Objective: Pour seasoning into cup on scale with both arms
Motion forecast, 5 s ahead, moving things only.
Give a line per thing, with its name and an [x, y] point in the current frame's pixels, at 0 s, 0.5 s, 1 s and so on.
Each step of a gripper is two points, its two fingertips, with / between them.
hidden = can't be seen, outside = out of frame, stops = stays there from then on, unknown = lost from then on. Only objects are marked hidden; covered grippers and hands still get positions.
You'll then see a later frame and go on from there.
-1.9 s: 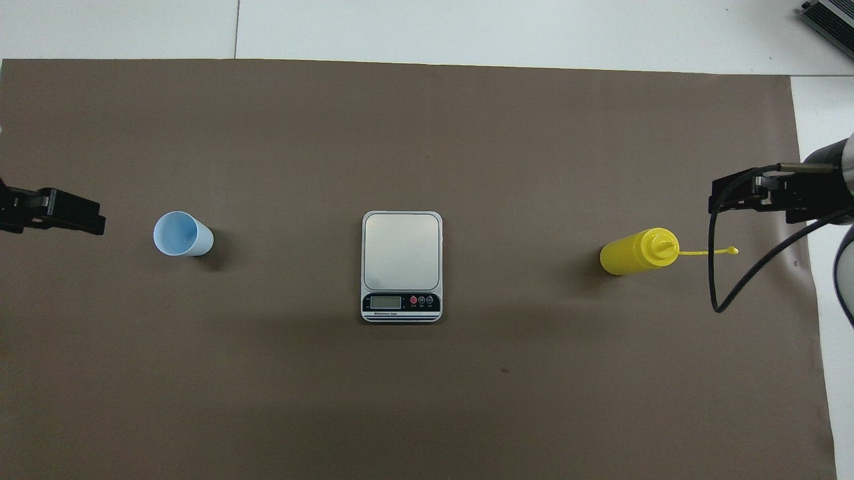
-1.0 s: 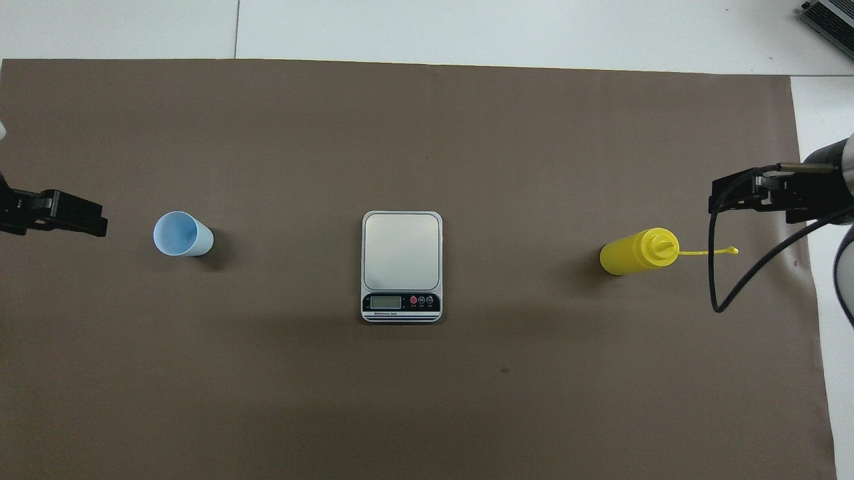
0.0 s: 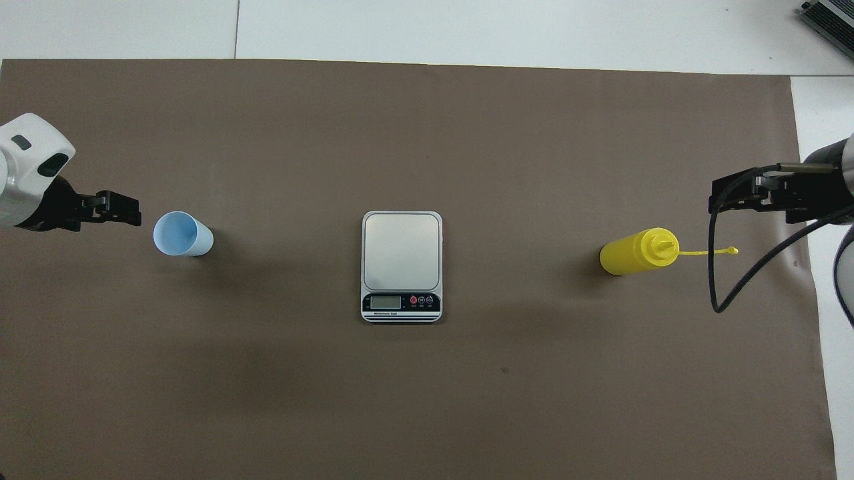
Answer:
light blue cup: [184, 235] [184, 235] [184, 235] [184, 235] [183, 236] [162, 207] [259, 198] [347, 208] [398, 214] [405, 230] [403, 235]
robot's left gripper: [132, 217]/[73, 222] [170, 222]/[121, 235] [183, 236]/[136, 249] [186, 242]/[147, 253] [172, 244]/[170, 245] [144, 211]/[142, 211] [240, 203]/[238, 203] [352, 220]/[351, 221] [382, 219]/[381, 219] [387, 237]/[386, 237] [388, 242]/[381, 244]

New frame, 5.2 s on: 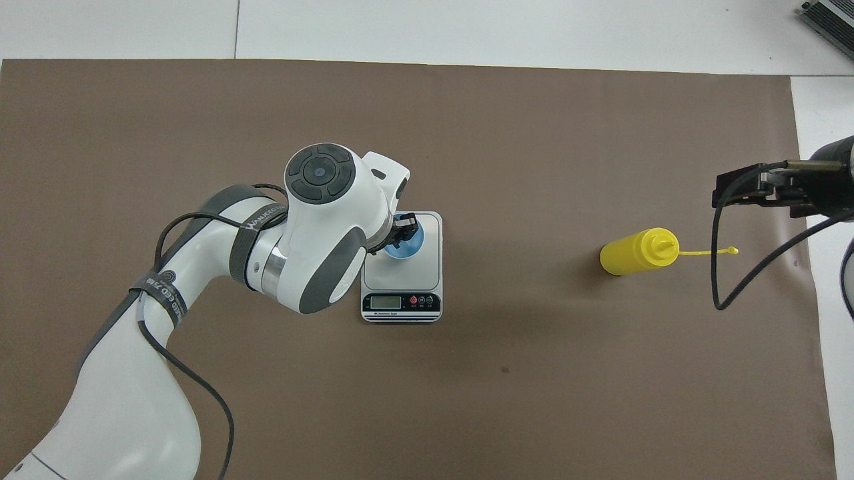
yellow squeeze bottle: [639, 251] [639, 251] [639, 251] [639, 251] [639, 251] [636, 250] [628, 247] [615, 241] [576, 222] [521, 208] [479, 199]
robot's left gripper: [393, 240]/[375, 246] [358, 208]/[304, 222] [234, 212]/[171, 214] [142, 227]/[72, 226] [105, 218]/[30, 217] [95, 216]/[20, 218] [109, 226]/[35, 226] [111, 231]/[38, 232] stops
robot's right gripper: [792, 207]/[718, 198] [803, 218]/[741, 184] [772, 234]/[738, 182] [740, 245]/[716, 194] [698, 258]/[680, 210] [652, 259]/[642, 210] [632, 267]/[623, 219] [627, 259]/[620, 224] [586, 238]/[580, 208] [525, 219]/[523, 190] [494, 209]/[489, 180]

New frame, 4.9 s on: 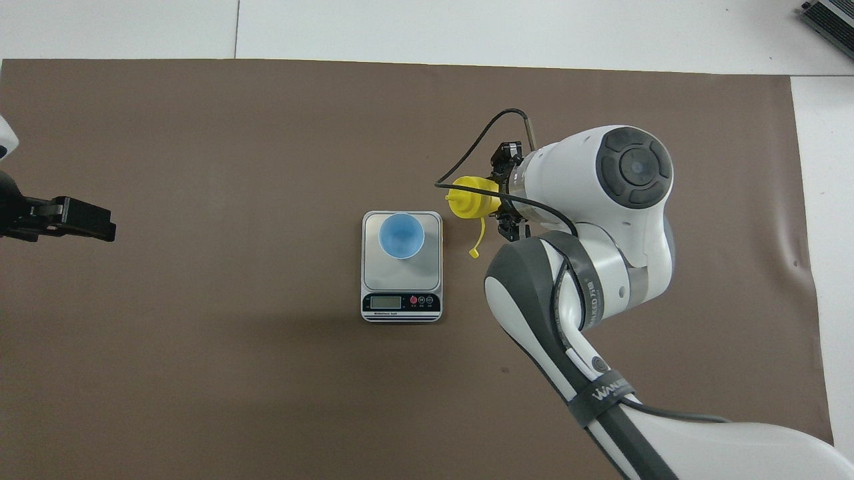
yellow squeeze bottle: [480, 199] [473, 201] [481, 197] [484, 193] [484, 190] [494, 190] [498, 181] [486, 185] [478, 191] stops
robot's right gripper: [496, 210]/[493, 181] [494, 207]/[485, 179] [474, 216]/[462, 190] [486, 204]/[472, 178] [480, 204]/[463, 180] [494, 206]/[476, 182] [497, 198]/[477, 173] [486, 201]/[467, 177] [480, 205]/[460, 182] [472, 220]/[454, 196] [481, 207]/[473, 175]

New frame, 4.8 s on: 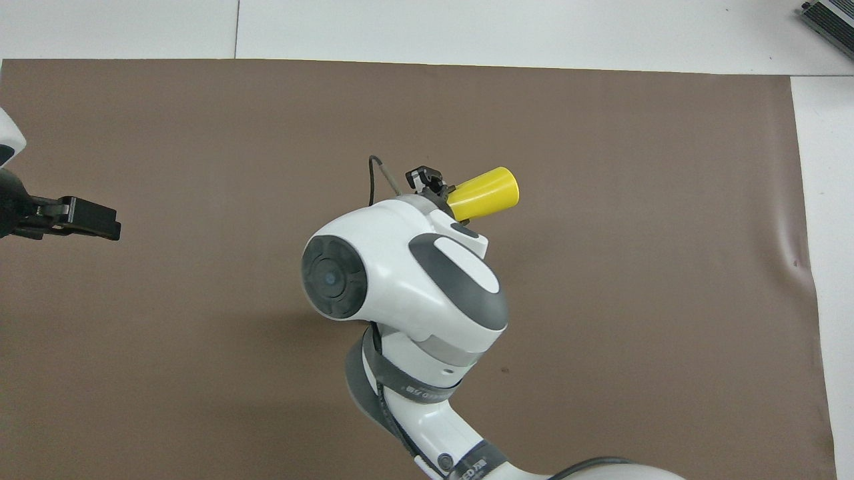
yellow squeeze bottle: [470, 199] [480, 185] [555, 174] [608, 196] [621, 221] [626, 238] [627, 251] [623, 254] stops
robot's right gripper: [463, 218]/[450, 189] [501, 203]/[499, 169] [562, 197]/[564, 162] [604, 213]/[608, 180] [616, 236]/[621, 207] [624, 259]/[628, 231] [622, 265]/[626, 237] [618, 269]/[622, 242] [621, 273]/[626, 235] [635, 284]/[638, 237] [691, 293]/[675, 244]

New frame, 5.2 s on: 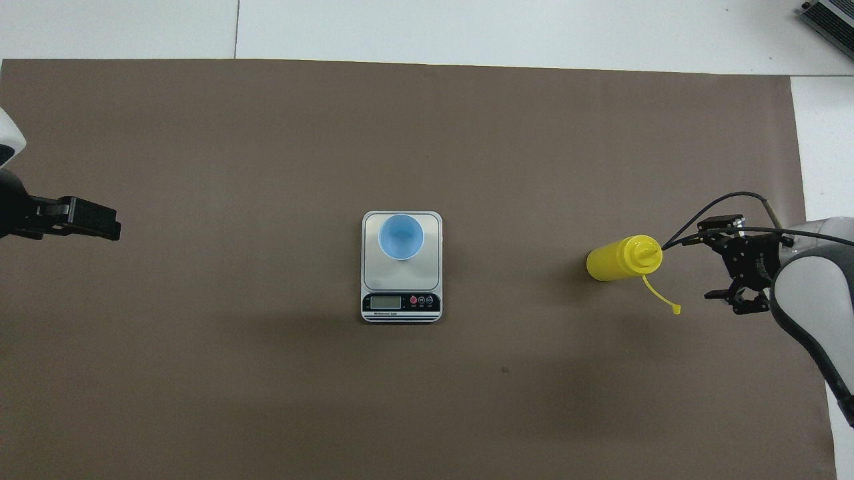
robot's right gripper: [707, 290]/[687, 242] [736, 274]/[693, 239] [768, 237]/[706, 211] [779, 213]/[711, 187] [746, 233]/[677, 213] [761, 236]/[692, 222] [761, 232]/[692, 219] [762, 227]/[689, 219] stops

